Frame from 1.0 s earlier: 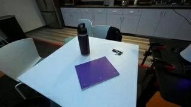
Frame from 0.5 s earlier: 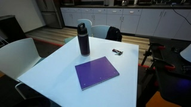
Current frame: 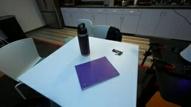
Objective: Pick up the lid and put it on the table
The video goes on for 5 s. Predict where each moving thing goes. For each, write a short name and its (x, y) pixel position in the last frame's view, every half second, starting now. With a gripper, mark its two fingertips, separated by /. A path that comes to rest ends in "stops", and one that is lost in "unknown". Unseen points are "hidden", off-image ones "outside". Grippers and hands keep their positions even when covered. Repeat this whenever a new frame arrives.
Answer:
gripper: outside outside (103, 3)/outside (101, 6)/(89, 3) (92, 13)/(79, 10) (92, 17)/(79, 14) (90, 19)/(79, 16) (88, 22)/(77, 19) (88, 27)/(77, 24) (84, 29)/(78, 28) (82, 28)/(79, 28)

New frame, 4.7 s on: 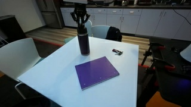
black lid with handle: (82, 28) (83, 28) (83, 27) (84, 25) (83, 24) (83, 20) (87, 13) (94, 21) (98, 35) (99, 41) (99, 43)
gripper: (82, 28)/(79, 28) (83, 28)/(80, 28) (86, 26)/(83, 27) (85, 26)/(82, 26) (84, 25)/(81, 25) (84, 21)/(81, 21) (88, 11)/(85, 10) (94, 20)/(92, 20) (99, 35)/(97, 35) (100, 41)/(98, 41) (100, 41)/(96, 40)

